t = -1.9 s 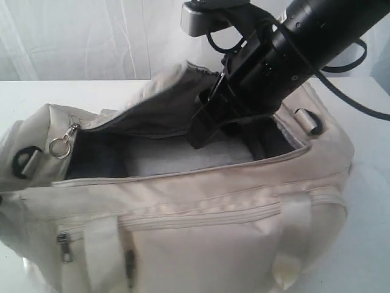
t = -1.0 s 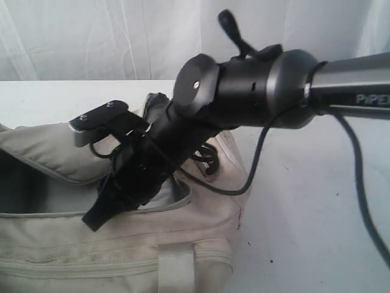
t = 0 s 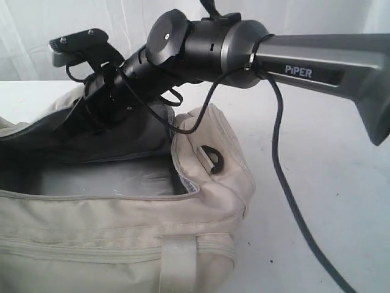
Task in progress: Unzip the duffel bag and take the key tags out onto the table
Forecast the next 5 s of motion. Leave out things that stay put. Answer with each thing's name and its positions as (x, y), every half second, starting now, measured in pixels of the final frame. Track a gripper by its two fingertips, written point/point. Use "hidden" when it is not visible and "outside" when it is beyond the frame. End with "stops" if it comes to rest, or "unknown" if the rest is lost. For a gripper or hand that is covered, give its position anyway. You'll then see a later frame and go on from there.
beige duffel bag: (116, 203) (114, 206) (111, 208) (109, 210) (108, 207) (106, 204) (105, 204) (105, 204) (105, 205) (106, 206) (95, 207)
ring of colourful key tags: hidden hidden hidden hidden hidden (34, 255) (30, 256) (34, 256) (34, 256) hidden (4, 266)
robot's right gripper: (71, 127)/(82, 120) (80, 166)/(89, 158) (96, 87)/(107, 83) (65, 100)/(78, 97) (23, 246)/(32, 221) outside outside (41, 179)/(41, 179) outside outside outside

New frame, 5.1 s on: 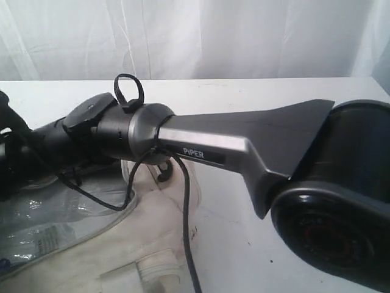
beige duffel bag: (93, 208) (93, 206) (101, 205) (101, 205) (96, 205) (96, 205) (96, 205) (97, 205) (98, 205) (95, 204) (95, 204)
robot's left gripper: outside outside outside outside outside outside/(10, 180) outside outside outside stops
robot's right gripper: outside (96, 248)/(117, 219) (145, 243)/(163, 210) (109, 225)/(134, 194) (76, 206)/(107, 178) (79, 210)/(106, 180) (80, 211)/(105, 179) (80, 208)/(105, 177) outside/(21, 200) outside outside

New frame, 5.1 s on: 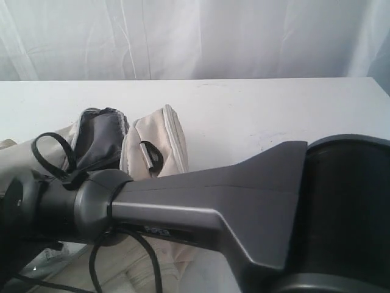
beige duffel bag: (95, 204) (95, 204) (95, 204) (95, 198) (95, 197) (96, 197) (95, 198) (97, 199) (96, 197) stops
robot's right gripper: outside outside outside/(18, 287) (34, 213)/(50, 193) outside/(42, 279) outside outside (2, 207)/(3, 204) outside outside outside

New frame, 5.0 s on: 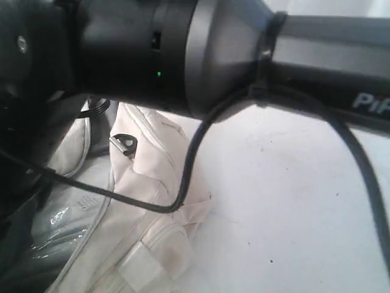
beige duffel bag: (97, 195) (97, 195) (97, 195) (101, 195) (105, 194) (109, 193) stops
ring of colourful key tags: hidden hidden hidden hidden hidden (168, 113) (297, 57) (307, 113) (311, 177) (305, 190) (304, 195)
robot's right gripper: outside outside outside (17, 245)/(18, 243) (20, 171)/(21, 169) (128, 29)/(129, 27) outside (312, 62)/(313, 61) (312, 128)/(313, 127) (306, 136)/(317, 130) (239, 107)/(282, 102)

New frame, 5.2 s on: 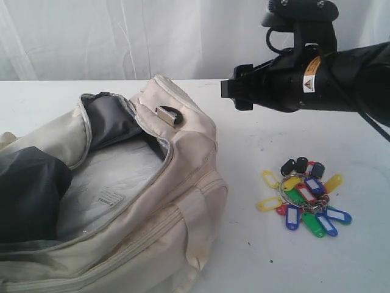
robot's left gripper: outside outside outside outside (10, 160)/(24, 159) (23, 123)/(39, 120) outside outside outside outside outside
robot's right gripper: (226, 90)/(269, 87) (196, 114)/(235, 108) (182, 106)/(220, 102) (211, 127)/(220, 126) (239, 174)/(242, 173) (219, 143)/(224, 142) (267, 40)/(299, 39) (389, 36)/(389, 36) outside stops

